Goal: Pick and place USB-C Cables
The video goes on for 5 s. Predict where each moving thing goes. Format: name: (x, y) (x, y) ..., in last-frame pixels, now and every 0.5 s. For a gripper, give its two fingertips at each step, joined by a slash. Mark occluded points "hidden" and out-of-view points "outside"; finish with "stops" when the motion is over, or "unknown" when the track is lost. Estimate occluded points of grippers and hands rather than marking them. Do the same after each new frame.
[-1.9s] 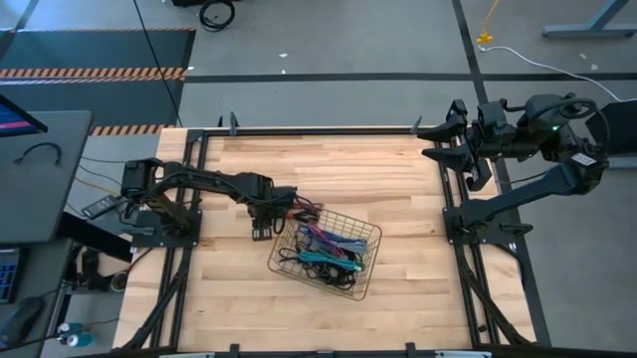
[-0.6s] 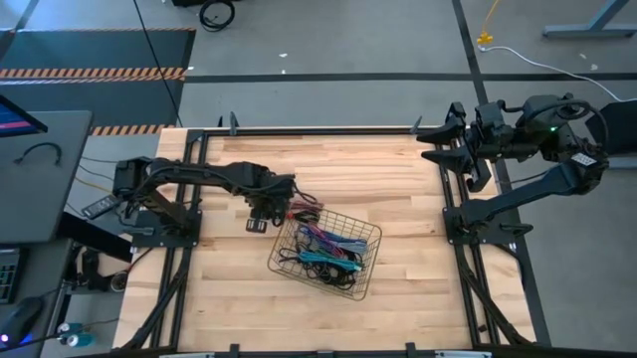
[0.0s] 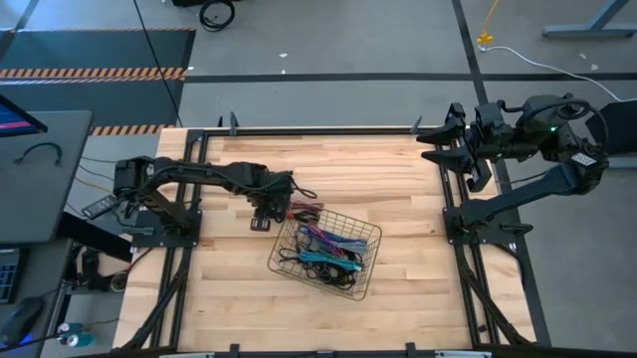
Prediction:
black cable with red strap: (297, 216) (297, 216) (297, 216) (300, 214) (301, 212) (298, 169) (322, 175) (336, 207) (351, 238) (350, 244) (346, 243)
robot's left gripper: (273, 205)/(272, 213) (274, 205)/(272, 213) (274, 206)/(274, 214) (276, 208)/(276, 215) (278, 209)/(278, 209) (278, 167)/(278, 167) (295, 165)/(295, 165) (312, 197)/(312, 197) (325, 222)/(325, 222) (328, 231)/(328, 231) (331, 229)/(331, 229)
robot's right gripper: (421, 154)/(417, 139) (421, 154)/(417, 139) (421, 156)/(416, 141) (422, 157)/(417, 142) (422, 157)/(417, 142) (423, 158)/(418, 142) (423, 159)/(418, 143) (422, 159)/(417, 144) (422, 159)/(417, 145) (420, 166)/(415, 151) (420, 169)/(415, 154)

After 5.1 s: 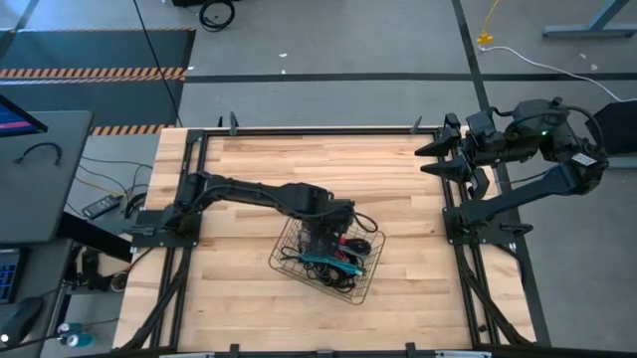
robot's left gripper: (328, 231)/(328, 231) (322, 236)/(322, 236) (331, 228)/(330, 233) (304, 172)/(306, 179) (265, 168)/(268, 174) (269, 183)/(272, 189) (274, 190)/(277, 196) (276, 196)/(277, 208) (283, 194)/(281, 207) (285, 198)/(282, 210) (282, 199)/(282, 203)

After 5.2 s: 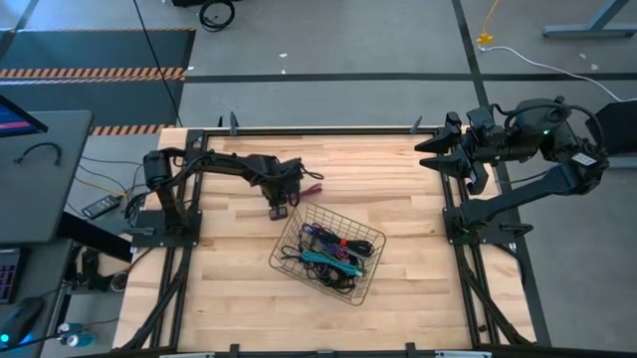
maroon cable bundle: (301, 195) (294, 168) (296, 150) (318, 174) (335, 225) (335, 247) (336, 250) (344, 246) (344, 251) stops
robot's left gripper: (281, 199)/(281, 200) (274, 179)/(275, 180) (282, 161)/(282, 163) (299, 182)/(299, 184) (311, 228)/(311, 230) (310, 243)/(310, 245) (312, 241)/(311, 242) (321, 236)/(321, 237) (324, 243)/(323, 245) (322, 245)/(321, 246) (323, 241)/(319, 250)

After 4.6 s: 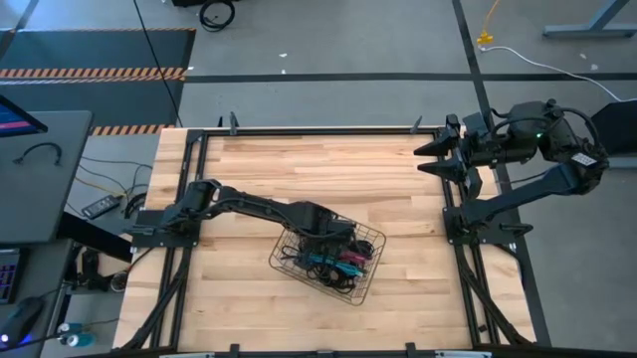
black cable with red strap: (344, 242) (344, 242) (344, 242) (344, 242) (344, 242) (344, 242) (344, 241) (344, 241) (341, 235) (337, 214) (330, 189)
maroon cable bundle: (340, 253) (340, 253) (340, 253) (340, 253) (340, 253) (340, 253) (340, 253) (340, 253) (341, 246) (337, 226) (331, 201)
wire basket: (327, 253) (327, 253) (327, 253) (327, 253) (327, 253) (327, 253) (327, 253) (327, 253) (332, 250) (326, 228) (318, 203)
teal cable bundle: (331, 263) (331, 263) (331, 263) (331, 263) (331, 263) (331, 263) (332, 263) (332, 263) (340, 259) (335, 238) (328, 213)
loosely coiled black cable: (323, 271) (323, 271) (323, 271) (323, 271) (323, 271) (323, 271) (324, 272) (324, 273) (331, 270) (327, 249) (322, 226)
robot's left gripper: (321, 245)/(321, 246) (323, 240)/(319, 250) (333, 197)/(332, 212) (301, 176)/(304, 191) (290, 144)/(293, 158) (233, 96)/(243, 108) (227, 96)/(237, 109) stops
robot's right gripper: (417, 168)/(414, 153) (417, 169)/(414, 155) (416, 172)/(413, 158) (384, 202)/(386, 188) (376, 218)/(378, 205) (367, 223)/(370, 210) (358, 233)/(359, 217) (359, 237)/(360, 228) (355, 224)/(355, 223) (345, 191)/(345, 191) (343, 176)/(343, 176)

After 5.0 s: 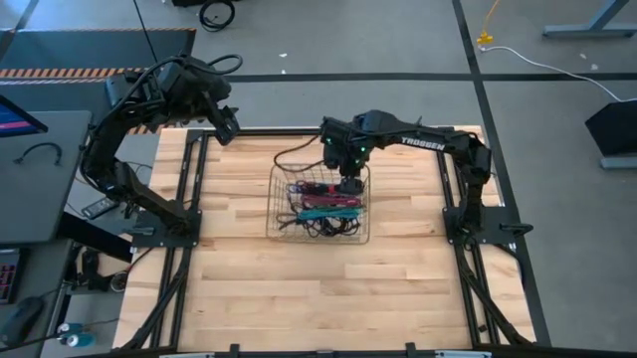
black cable with red strap: (330, 189) (324, 206) (330, 199) (332, 203) (333, 204) stops
maroon cable bundle: (331, 201) (325, 217) (330, 210) (332, 214) (334, 215) stops
wire basket: (318, 203) (314, 221) (318, 212) (322, 215) (325, 215) stops
teal cable bundle: (328, 213) (324, 229) (329, 221) (331, 225) (333, 226) stops
loosely coiled black cable: (322, 226) (317, 242) (321, 233) (323, 236) (324, 237) stops
robot's right gripper: (343, 176)/(343, 176) (335, 193)/(335, 193) (341, 188)/(341, 188) (343, 192)/(343, 192) (345, 193)/(345, 193) (344, 196)/(344, 196) (344, 198)/(344, 198) (341, 198)/(341, 194) (328, 174)/(327, 165) (355, 117)/(355, 116) (391, 81)/(391, 81)

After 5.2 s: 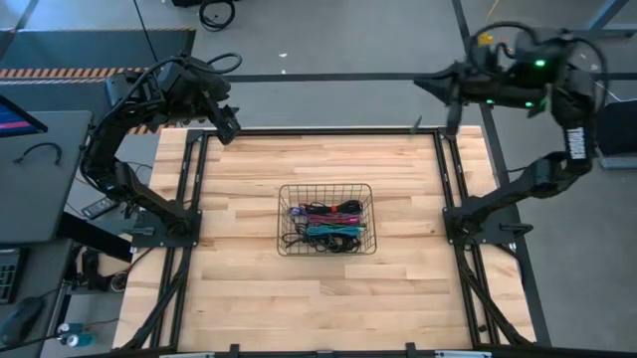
robot's left gripper: (228, 97)/(238, 110) (237, 109)/(241, 115) (225, 141)/(225, 141) (232, 188)/(232, 188) (245, 215)/(245, 215) (254, 240)/(254, 240) (261, 218)/(261, 218) (260, 210)/(260, 210) (259, 213)/(259, 213) (259, 206)/(259, 208) (260, 211)/(260, 213)
robot's right gripper: (411, 80)/(411, 80) (439, 92)/(439, 92) (493, 104)/(493, 104) (489, 136)/(489, 136) (439, 174)/(439, 174) (420, 197)/(420, 197) (409, 202)/(409, 202) (397, 211)/(397, 211) (395, 218)/(395, 218) (395, 198)/(395, 196) (397, 211)/(396, 209)

